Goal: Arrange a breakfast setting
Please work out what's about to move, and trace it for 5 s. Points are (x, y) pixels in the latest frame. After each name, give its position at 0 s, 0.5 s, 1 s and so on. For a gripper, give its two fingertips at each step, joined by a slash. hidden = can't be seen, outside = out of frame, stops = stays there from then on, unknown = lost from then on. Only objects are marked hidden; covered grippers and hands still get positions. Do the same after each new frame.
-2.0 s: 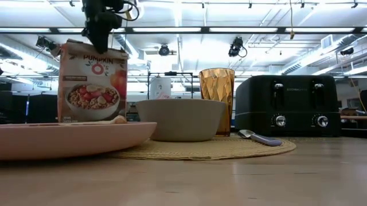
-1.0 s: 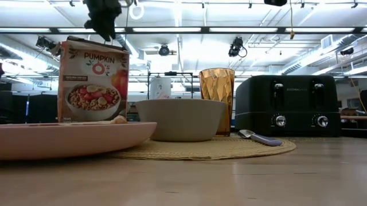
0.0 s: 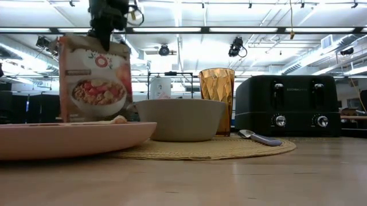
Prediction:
Pumpkin O's cereal box: (96, 81) (109, 53) (116, 34) (118, 22) (123, 19) (132, 12) (141, 4) (147, 0) hidden hidden hidden
robot's left gripper: (107, 51)/(107, 51) (109, 20)/(109, 20) outside outside outside outside outside outside outside outside outside
robot's right gripper: outside outside (172, 4)/(174, 25) (158, 2)/(156, 27) (154, 9)/(152, 34) (153, 12)/(152, 26) (153, 1)/(152, 15) outside outside outside outside

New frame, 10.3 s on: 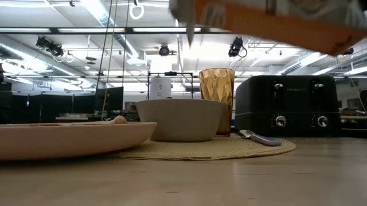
Pumpkin O's cereal box: (274, 0) (262, 28) (257, 41) (256, 39) (254, 39) (251, 41) (251, 41) (250, 39) (250, 36) (247, 28) (250, 35)
robot's right gripper: outside outside/(289, 20) (305, 9)/(284, 28) (305, 5)/(284, 24) (304, 5)/(282, 24) (299, 4)/(278, 22) (298, 3)/(277, 20) outside/(277, 17) outside/(277, 18) outside/(274, 8) outside/(277, 14)

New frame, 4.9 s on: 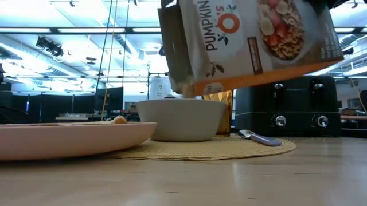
Pumpkin O's cereal box: (250, 37) (250, 31) (254, 28) (261, 19) (266, 6) (278, 0) (270, 0) (257, 0) (232, 0) (202, 0) (169, 0)
robot's right gripper: outside/(277, 15) outside/(276, 16) outside/(281, 13) outside/(289, 11) outside/(295, 4) outside outside outside outside outside outside

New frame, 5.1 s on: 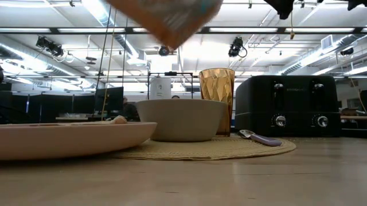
Pumpkin O's cereal box: (161, 0) (98, 39) (86, 69) (93, 80) (92, 83) (89, 85) stops
robot's left gripper: outside (114, 9)/(114, 9) (110, 51)/(110, 51) (112, 57)/(112, 57) (113, 64)/(113, 64) (110, 67)/(112, 67) (115, 50)/(121, 49) (138, 0)/outside outside outside outside
robot's right gripper: outside outside outside/(256, 0) outside outside outside outside outside/(280, 3) outside outside outside

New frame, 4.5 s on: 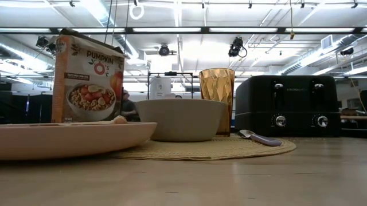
red apple: hidden hidden hidden hidden hidden hidden (140, 22) (139, 62) (141, 93) (144, 105) (143, 112)
robot's right gripper: outside outside outside outside outside outside (126, 0)/(127, 1) (128, 47)/(128, 47) (136, 72)/(136, 72) (139, 82)/(138, 82) (133, 89)/(133, 89)

